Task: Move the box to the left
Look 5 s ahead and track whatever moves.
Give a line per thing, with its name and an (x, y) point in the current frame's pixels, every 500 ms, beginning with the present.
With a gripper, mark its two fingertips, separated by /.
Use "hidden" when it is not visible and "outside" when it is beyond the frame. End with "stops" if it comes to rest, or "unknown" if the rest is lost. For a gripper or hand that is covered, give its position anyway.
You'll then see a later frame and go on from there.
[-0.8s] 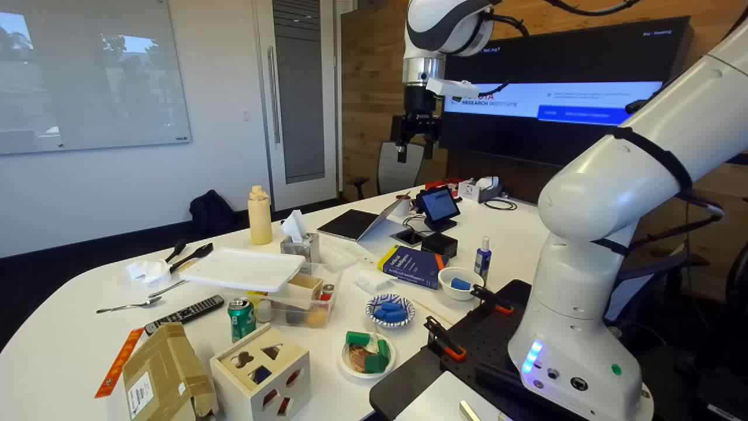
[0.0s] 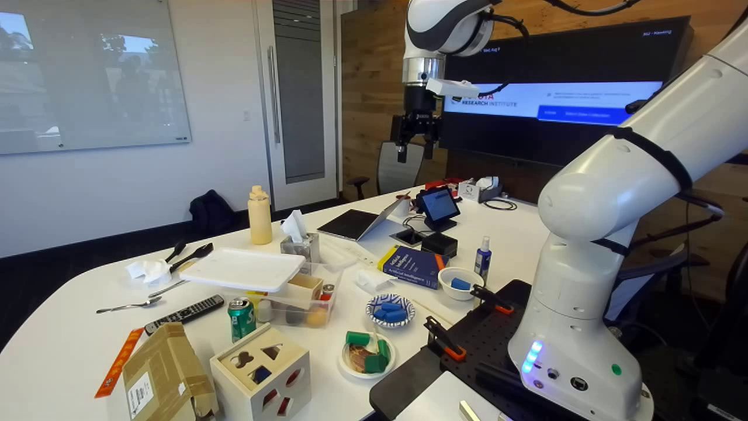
gripper: (425, 159)/(402, 162) (425, 160)/(401, 163) (404, 219)/(388, 228) (363, 302)/(360, 333) (339, 357)/(345, 400) (338, 357)/(344, 400) (335, 352)/(344, 393) (314, 343)/(326, 375) (293, 368)/(307, 400) (278, 361)/(293, 392) (284, 356)/(293, 379)

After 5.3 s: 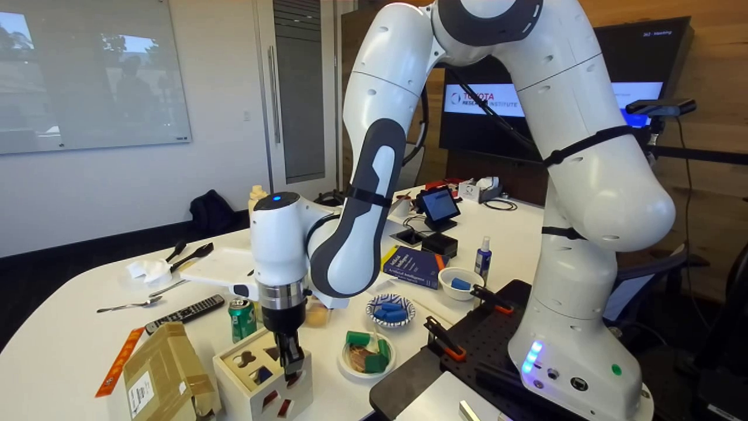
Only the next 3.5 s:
wooden shape sorter box: (264, 378) (276, 375) (284, 364) (298, 351) (311, 338) (319, 343) stops
gripper: (284, 364)/(289, 377) (285, 367)/(287, 372) (290, 356)/(291, 361) (302, 337)/(302, 341) (316, 333)/(316, 337) (329, 336)/(329, 353) (320, 336)/(318, 367) (318, 297)/(315, 327)

